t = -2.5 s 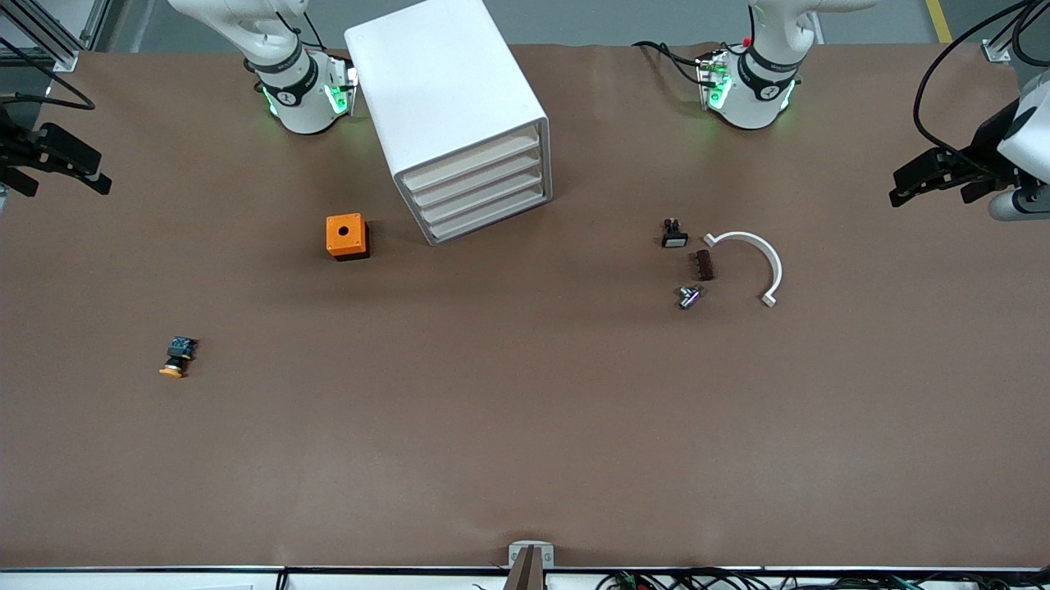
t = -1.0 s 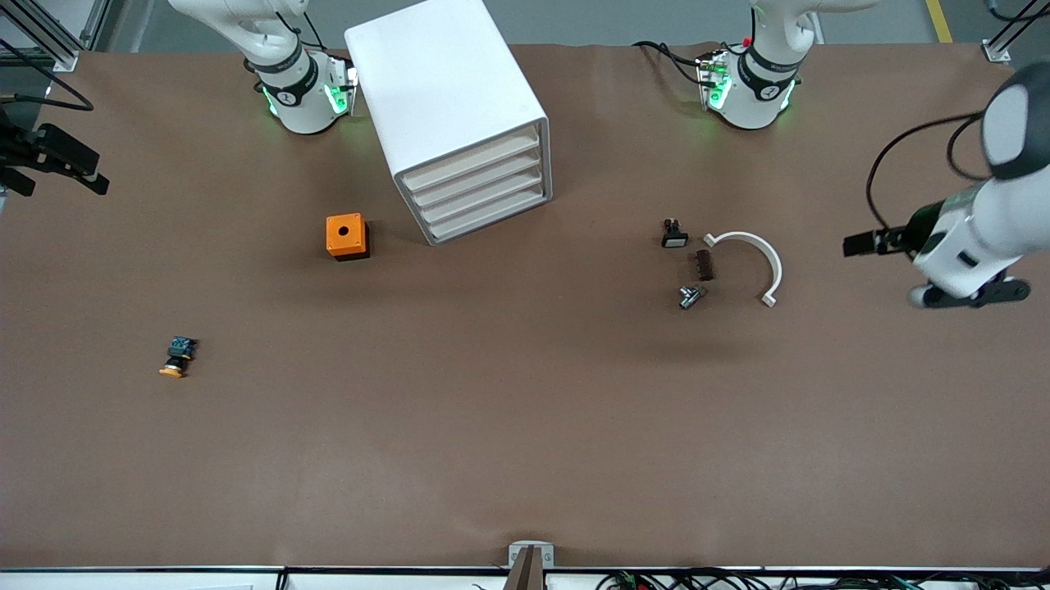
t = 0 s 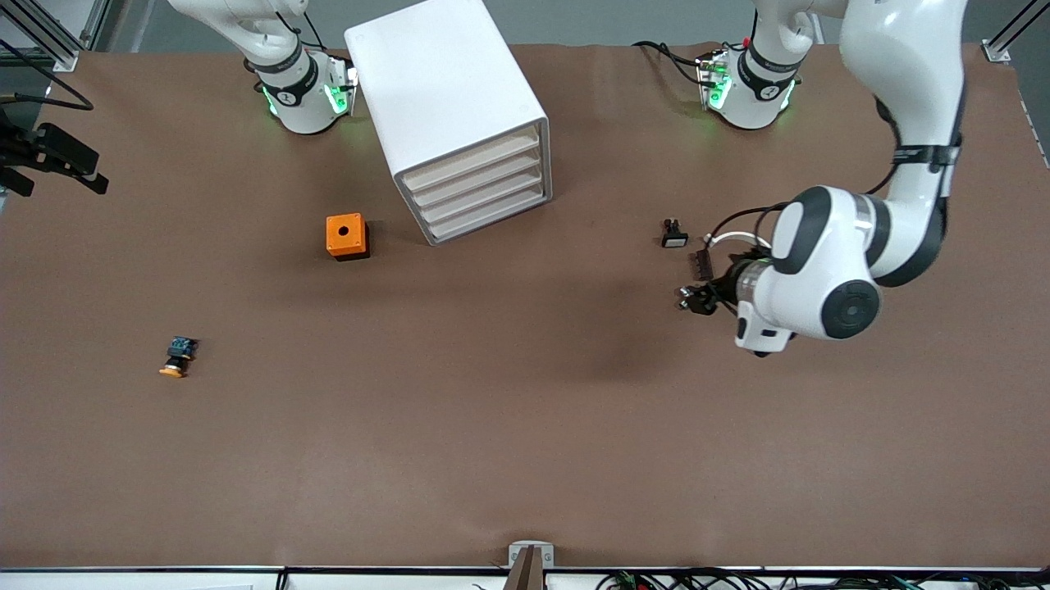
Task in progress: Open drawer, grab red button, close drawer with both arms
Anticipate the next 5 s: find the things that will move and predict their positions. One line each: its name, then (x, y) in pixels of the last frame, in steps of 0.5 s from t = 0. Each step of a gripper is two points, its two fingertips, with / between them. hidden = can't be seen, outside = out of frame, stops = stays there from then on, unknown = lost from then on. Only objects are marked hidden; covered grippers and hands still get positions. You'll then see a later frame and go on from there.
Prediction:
white drawer: (464, 147) (464, 147) (464, 147) (464, 147) (464, 147) (464, 147) (464, 147) (468, 156) (479, 179) (490, 202) (495, 215)
robot's left gripper: (690, 290)/(729, 260) (630, 272)/(657, 231) (591, 251)/(604, 210) (557, 229)/(561, 193) (529, 200)/(531, 168) (524, 181)/(525, 161) (519, 162)/(519, 151) (520, 166)/(520, 160) (533, 200)/(534, 195) (554, 232)/(554, 226) (555, 240)/(555, 233)
robot's right gripper: (36, 191)/(104, 189) (36, 191)/(104, 189) (35, 191)/(104, 189) (35, 191)/(104, 189) (35, 191)/(104, 189) (36, 191)/(104, 189) (36, 191)/(104, 189) (31, 191)/(101, 189) (35, 202)/(103, 200) (75, 255)/(135, 254) (98, 245)/(155, 256)

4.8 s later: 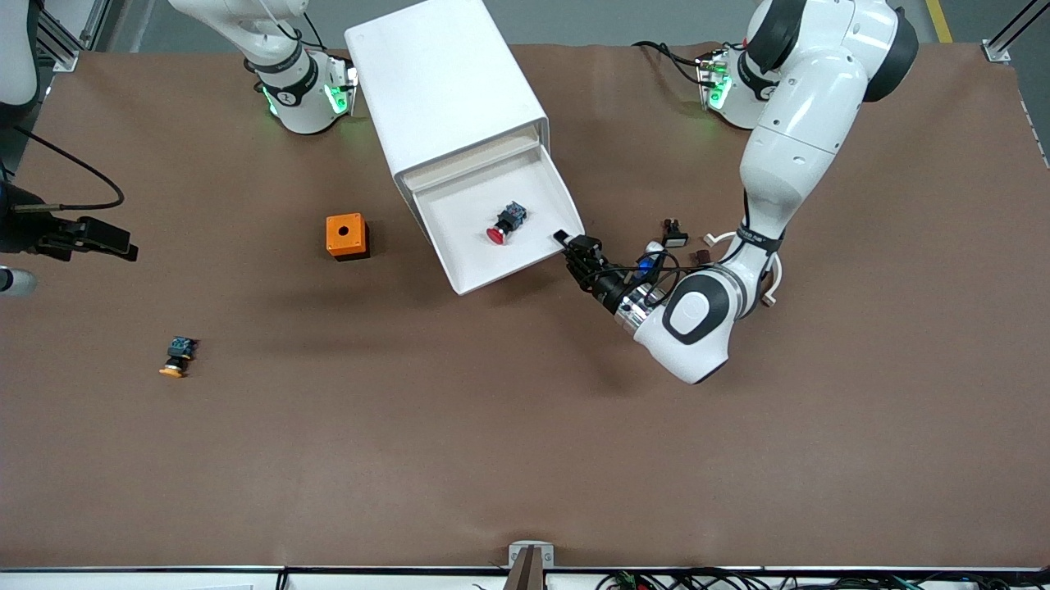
red push button: (507, 223) (507, 223) (507, 223) (507, 223) (507, 223) (507, 223) (508, 223) (510, 221) (490, 235) (452, 262) (334, 304)
robot's left gripper: (555, 239)/(556, 233) (555, 250)/(556, 230) (565, 279)/(573, 243) (577, 304)/(602, 262) (599, 318)/(634, 286) (603, 341)/(637, 312) (607, 353)/(643, 325) (606, 361)/(644, 335) (595, 363)/(637, 342) (590, 358)/(635, 340) (556, 335)/(603, 320)
robot's right gripper: (73, 255)/(134, 255) (148, 232)/(201, 249) (251, 201)/(299, 228) (367, 191)/(412, 219) (440, 190)/(480, 217) (477, 204)/(515, 230) (480, 208)/(516, 235) (490, 215)/(515, 234) (502, 216)/(518, 228) (446, 251)/(465, 262) (323, 297)/(345, 305)

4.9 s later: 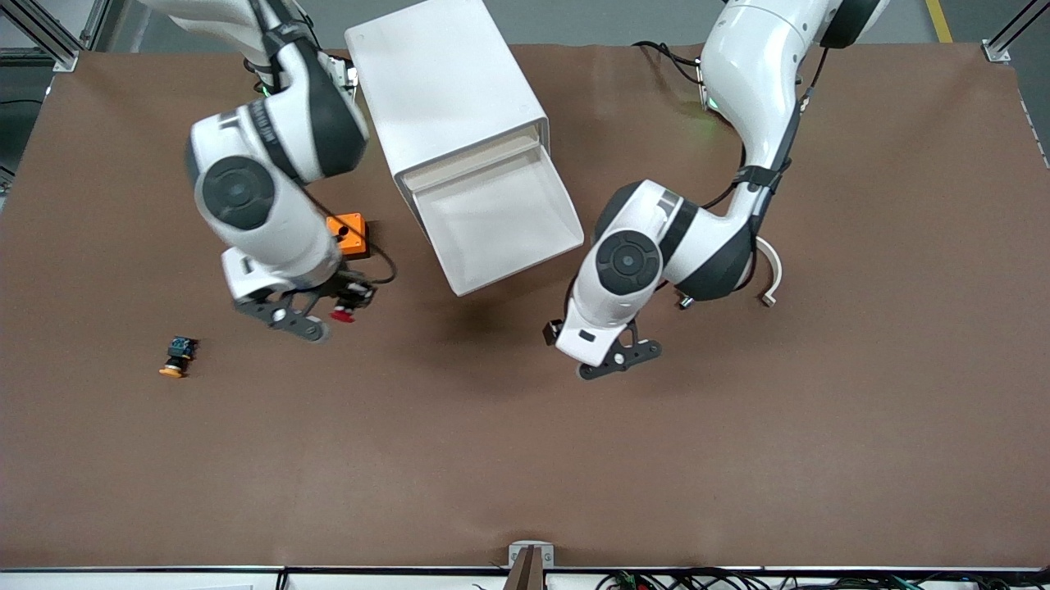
white drawer: (495, 215) (495, 215) (495, 215) (494, 212) (489, 203) (483, 188) (472, 164) (466, 150) stops
red push button: (349, 300) (277, 320) (235, 335) (222, 349) (224, 356) stops
robot's left gripper: (562, 339)/(608, 324) (535, 317)/(581, 302) (524, 301)/(569, 287) (510, 287)/(555, 275) (497, 272)/(541, 260) (485, 259)/(526, 242) (468, 235)/(508, 216) (461, 216)/(500, 196) (458, 204)/(496, 185) (456, 205)/(494, 185) (482, 250)/(521, 230)
robot's right gripper: (340, 291)/(362, 300) (258, 317)/(279, 324) (220, 332)/(239, 338) (213, 348)/(231, 354) (214, 355)/(231, 360) (202, 356)/(220, 361) stops

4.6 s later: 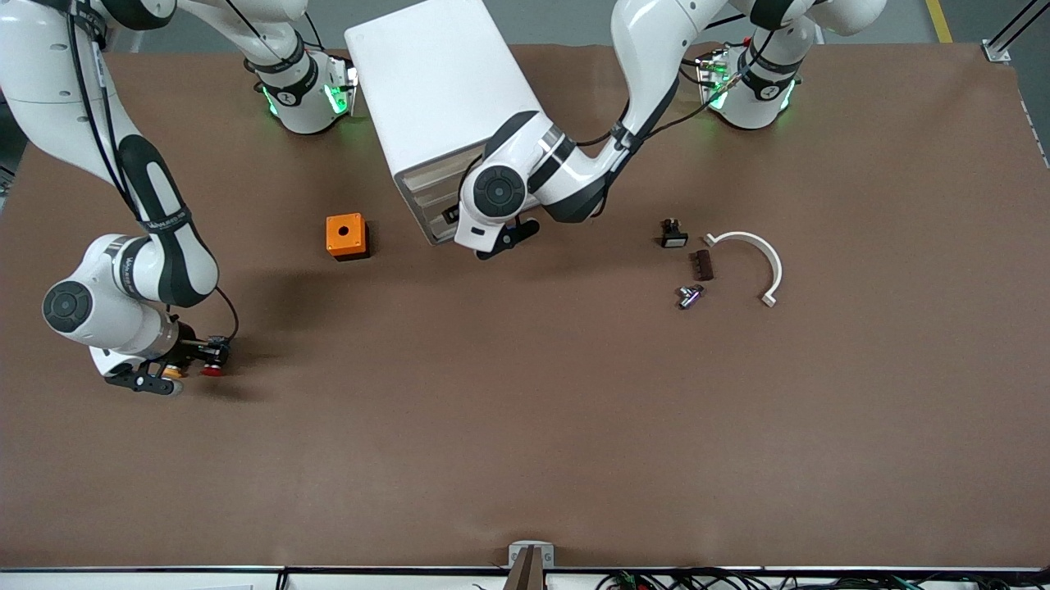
robot's left gripper: (457, 210)/(495, 190) (494, 266)/(535, 247) (555, 303)/(602, 291) (656, 314)/(707, 307) (766, 305)/(822, 299) (836, 293)/(896, 286) (862, 265)/(924, 259) (871, 248)/(933, 242) (877, 240)/(940, 234) (908, 228)/(975, 224) (902, 224)/(969, 220)
robot's right gripper: (204, 354)/(222, 358) (198, 353)/(226, 358) (185, 352)/(226, 359) (159, 339)/(203, 346) (115, 295)/(166, 301) (87, 253)/(145, 258) (71, 248)/(134, 251) (36, 235)/(104, 239) (22, 215)/(91, 220) (30, 190)/(98, 194) (47, 173)/(112, 175)

